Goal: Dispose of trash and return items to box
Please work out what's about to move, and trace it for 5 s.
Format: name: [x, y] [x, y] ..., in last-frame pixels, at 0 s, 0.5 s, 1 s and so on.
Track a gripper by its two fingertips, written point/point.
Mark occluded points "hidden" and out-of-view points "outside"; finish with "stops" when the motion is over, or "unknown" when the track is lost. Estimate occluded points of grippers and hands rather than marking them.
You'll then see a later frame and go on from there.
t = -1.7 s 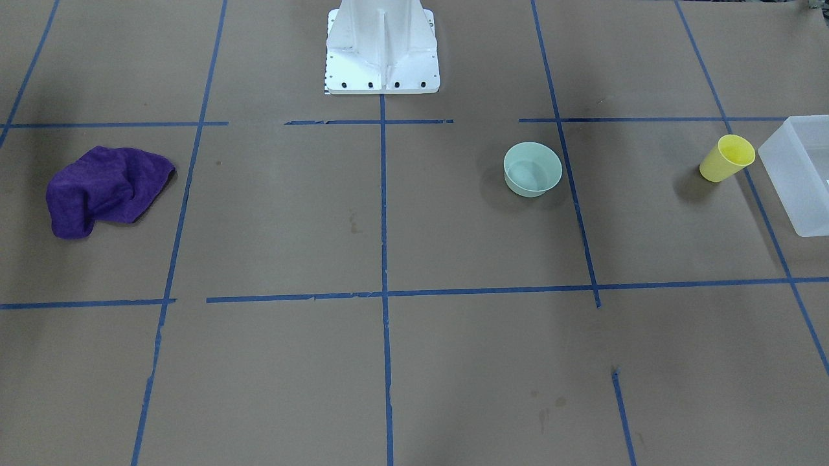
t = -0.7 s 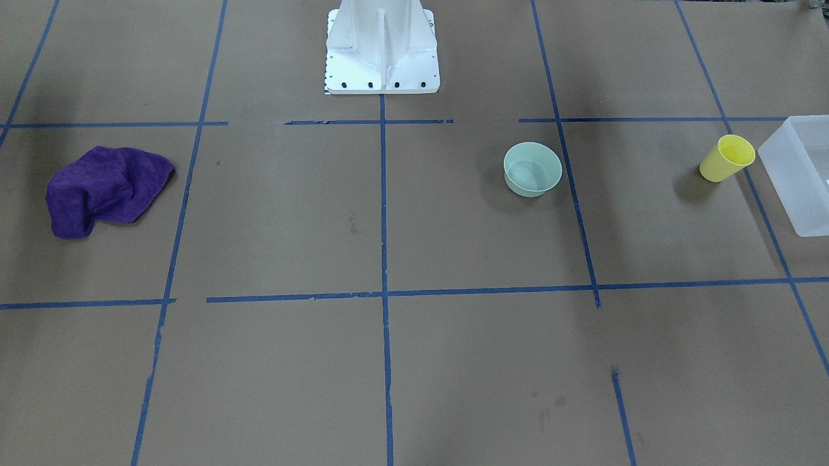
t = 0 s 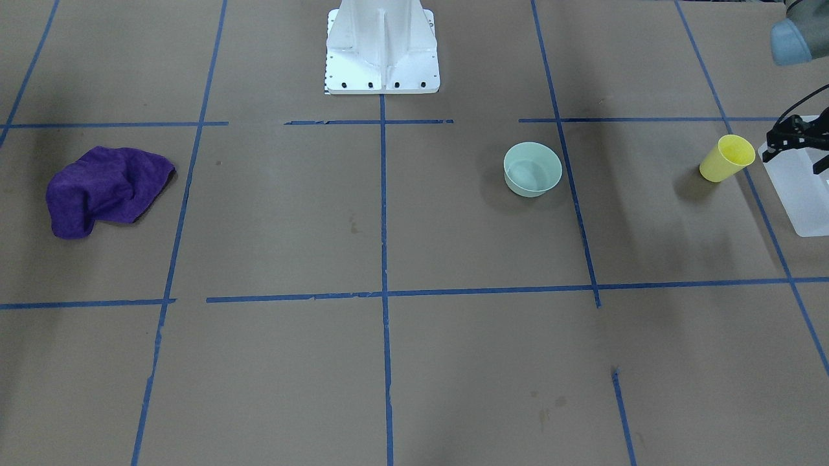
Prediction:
yellow cup: [727, 158] [727, 158] [727, 158] [727, 158] [740, 156] [784, 152] [813, 149] hidden hidden hidden hidden
robot's left gripper: [810, 172]/[764, 161] [782, 171]/[739, 157] [774, 162]/[733, 148] [761, 162]/[725, 148] [744, 161]/[732, 156] [760, 161]/[759, 160] outside outside outside outside outside
robot's right gripper: outside outside outside outside outside outside outside outside [11, 175]/outside [16, 175]/outside [30, 176]/outside

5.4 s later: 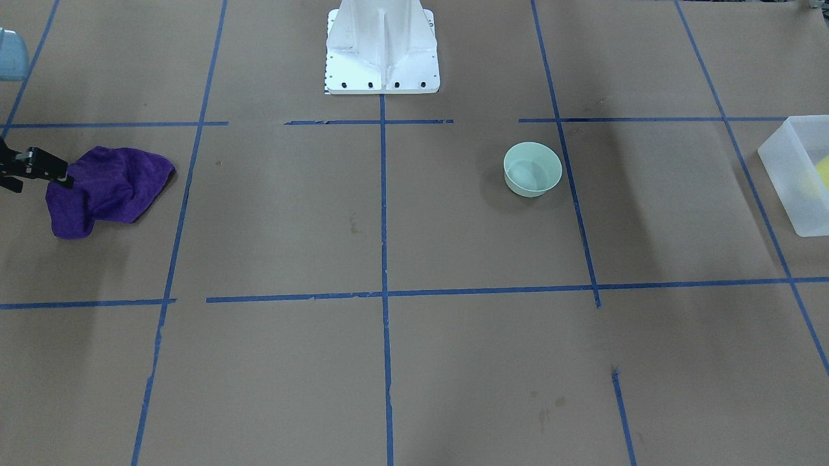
purple cloth: [105, 188] [92, 195] [79, 203] [71, 207] hidden hidden hidden hidden hidden hidden hidden
pale green bowl: [532, 170] [532, 170] [532, 170] [532, 170] [532, 170] [532, 170] [532, 170] [532, 170] [532, 170] [566, 166] [634, 160]
robot's left gripper: outside outside [808, 208]/[771, 202] [685, 181]/[648, 175] [615, 159]/[573, 155] [593, 158]/[552, 154] [583, 157]/[543, 154] [574, 168]/[537, 166] [558, 171]/[537, 170] [545, 163]/[543, 163] [622, 167]/[620, 167]
robot's right gripper: [65, 183]/[17, 187] [91, 188]/[44, 187] [60, 194]/[52, 193] outside outside outside outside outside outside outside outside

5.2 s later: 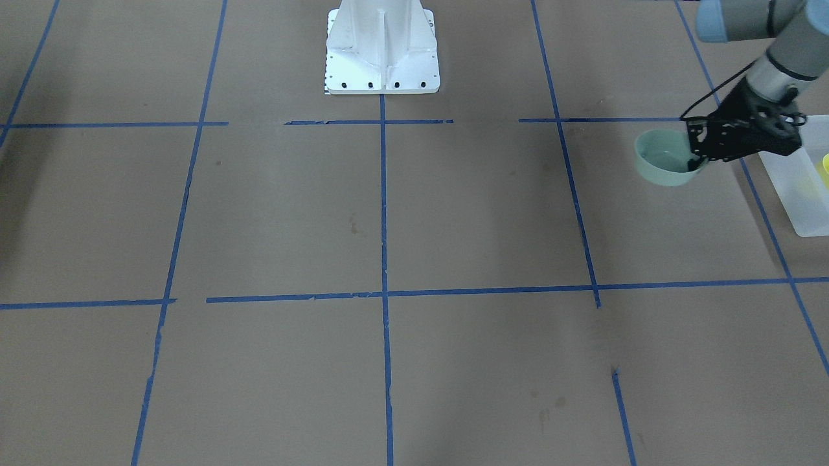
robot's left gripper: [690, 171]/[688, 171] outside outside outside outside outside outside outside/[794, 155] outside/[812, 137] outside/[825, 121] outside/[821, 120]

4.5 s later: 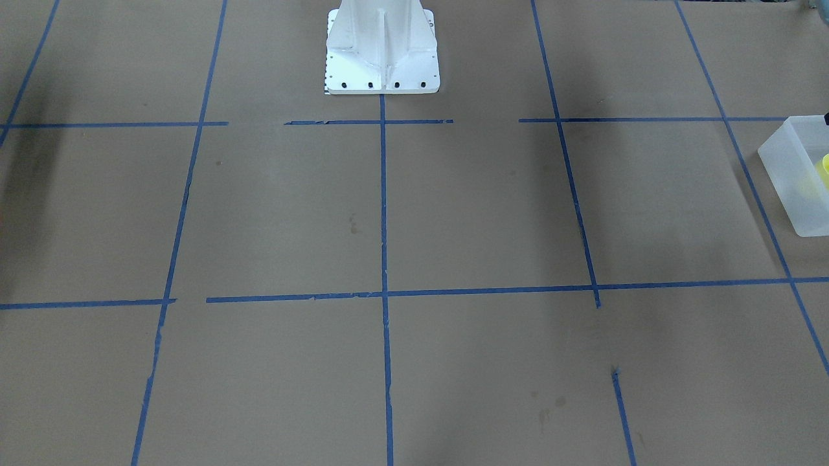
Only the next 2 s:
robot's left gripper: outside/[824, 120] outside/[821, 120] outside outside outside

